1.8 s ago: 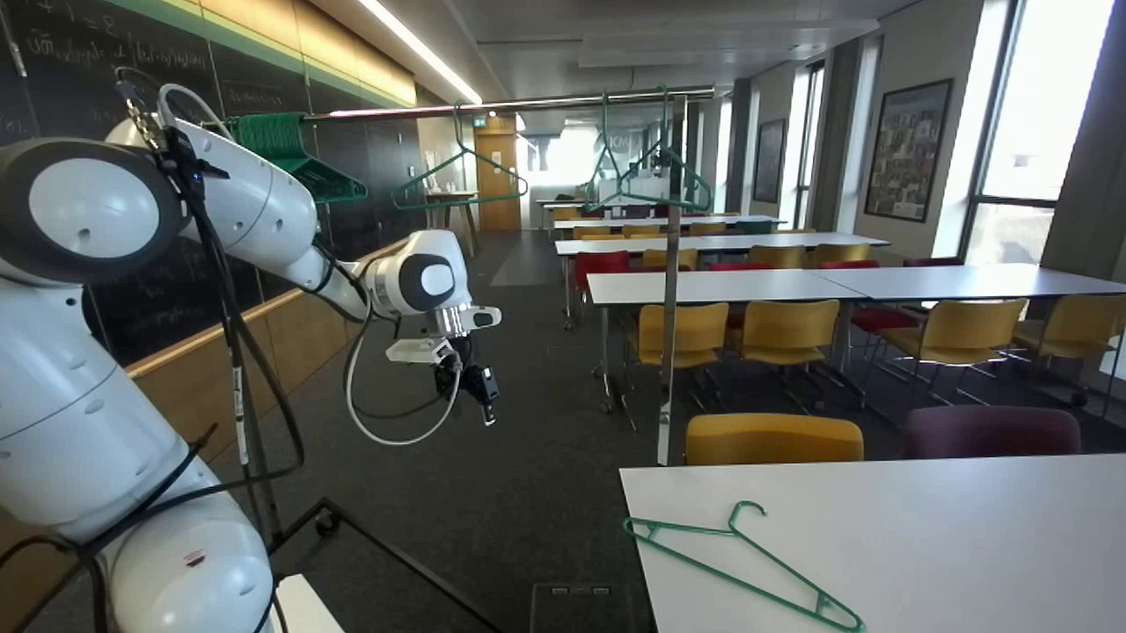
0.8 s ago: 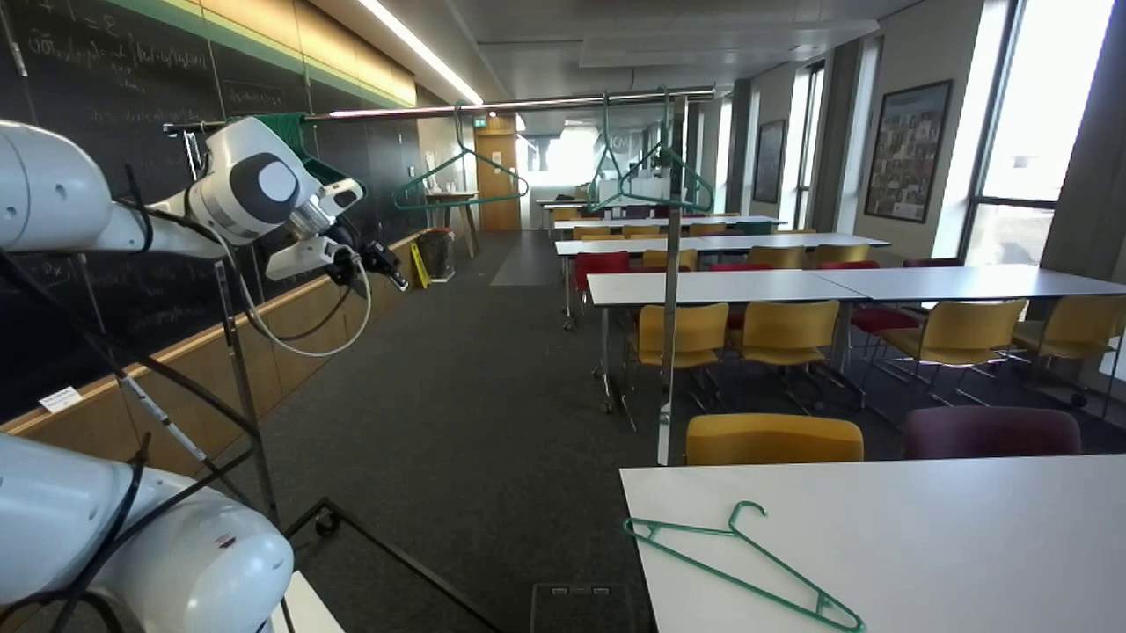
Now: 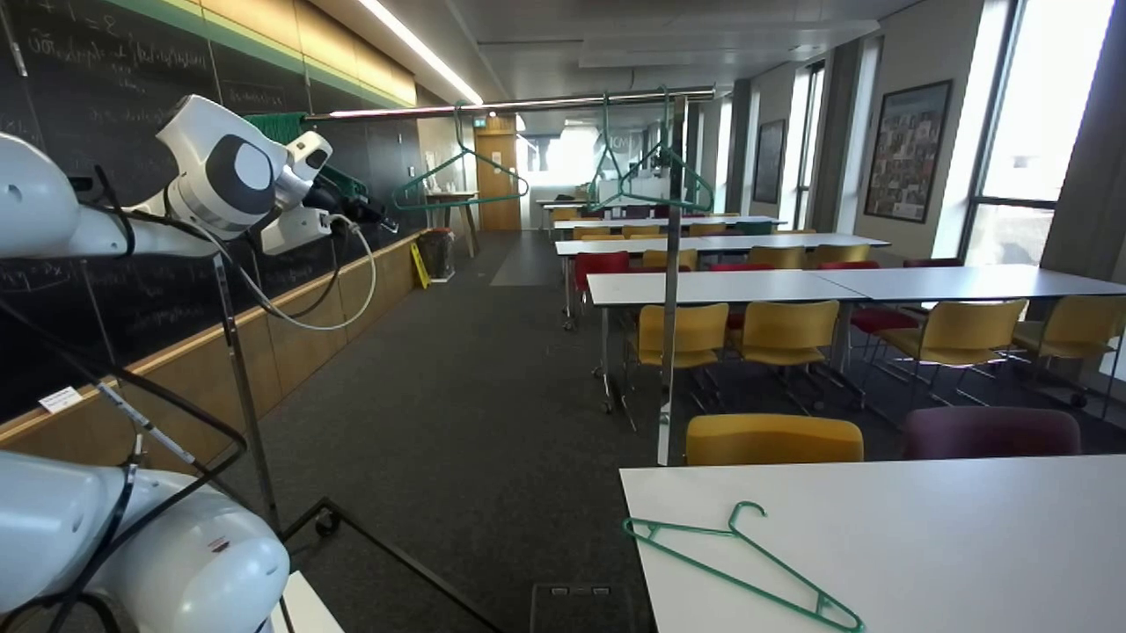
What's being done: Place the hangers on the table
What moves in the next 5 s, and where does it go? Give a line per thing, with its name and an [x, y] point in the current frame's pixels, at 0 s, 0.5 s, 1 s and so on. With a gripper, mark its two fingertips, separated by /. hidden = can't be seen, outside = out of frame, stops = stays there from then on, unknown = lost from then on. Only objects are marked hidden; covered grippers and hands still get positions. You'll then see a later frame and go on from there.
green plastic hanger: [461, 172] [461, 172] [461, 172] [461, 172] [460, 172] [455, 171] [450, 169] [453, 192] [458, 223] [464, 255] [519, 334]
gripper: [396, 227]/[364, 239] [411, 211]/[381, 225] [429, 187]/[399, 201] [416, 194]/[386, 202] [416, 193]/[390, 200] [412, 198]/[403, 200] [411, 199]/[409, 200] [413, 174]/[410, 175] [395, 183]/[393, 184] [392, 255]/[390, 256] [438, 321]/[436, 323]

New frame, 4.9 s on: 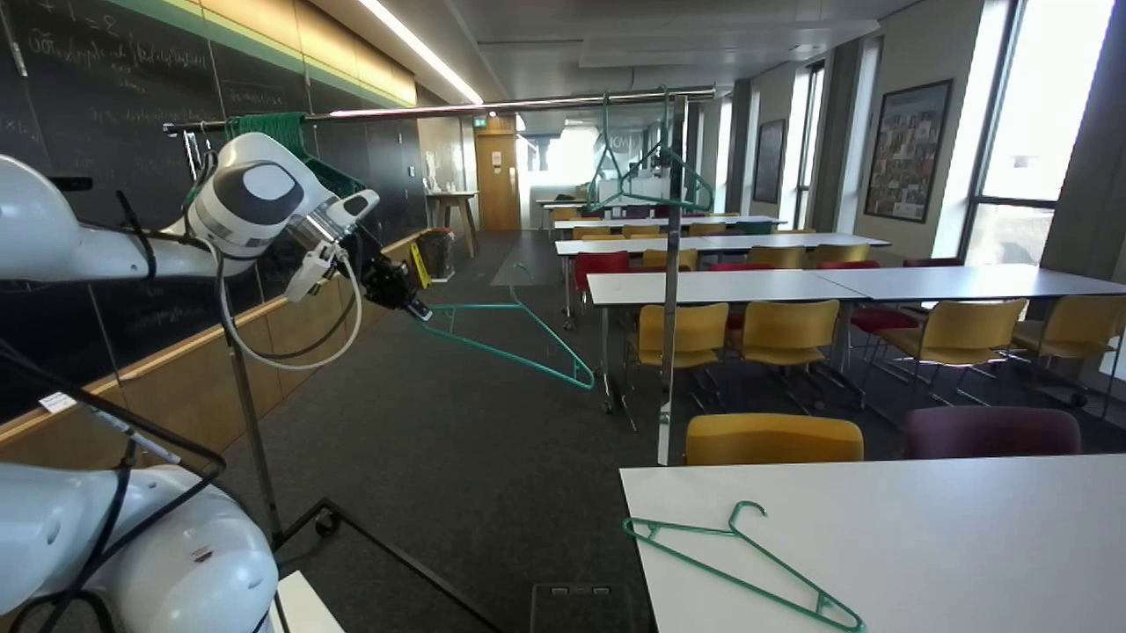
green plastic hanger: [510, 329] [574, 370] [637, 404] [648, 417] [658, 429] [691, 462] [711, 486] [717, 500] [727, 516] [729, 522] [735, 535]
gripper: [430, 316]/[428, 318] [495, 343]/[493, 346] [547, 367]/[544, 371] [543, 369]/[541, 372] [563, 389]/[561, 392] [591, 423]/[589, 426] [607, 441]/[605, 444] [616, 454]/[614, 457] [627, 471]/[625, 474] [630, 474]/[628, 476] [640, 487]/[638, 490]

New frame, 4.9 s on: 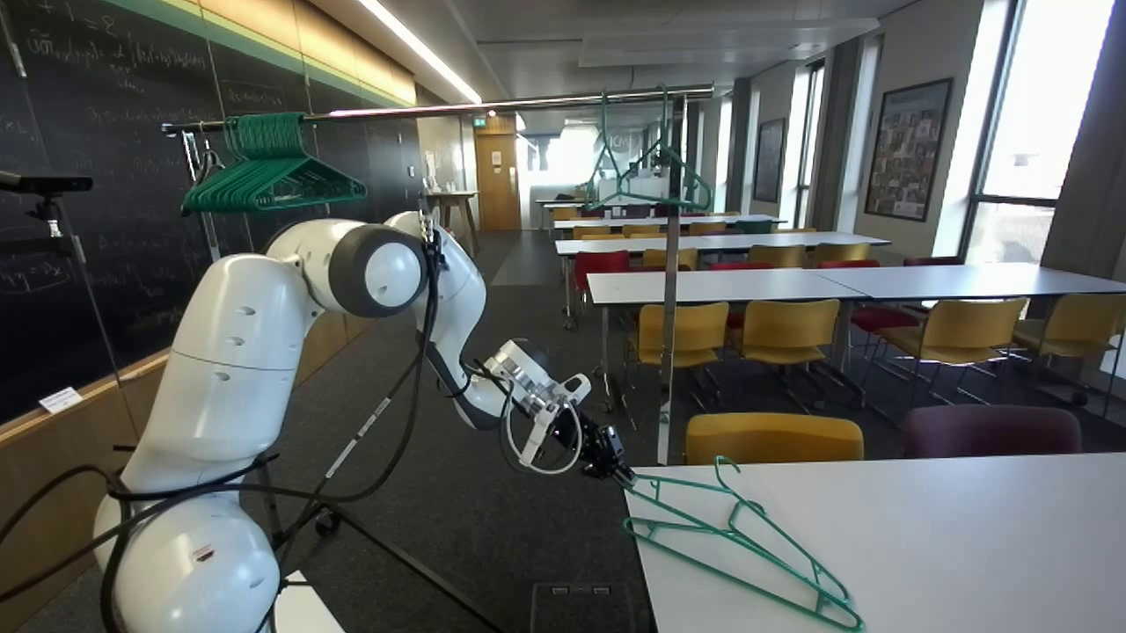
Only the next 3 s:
green plastic hanger: [734, 529] [738, 550] [742, 570] [744, 584] stops
gripper: [635, 482]/[633, 485] [649, 502]/[647, 505] [647, 502]/[632, 523] [628, 532]/[594, 551] [567, 503]/[528, 502] [519, 427]/[483, 423] [499, 381]/[462, 381]

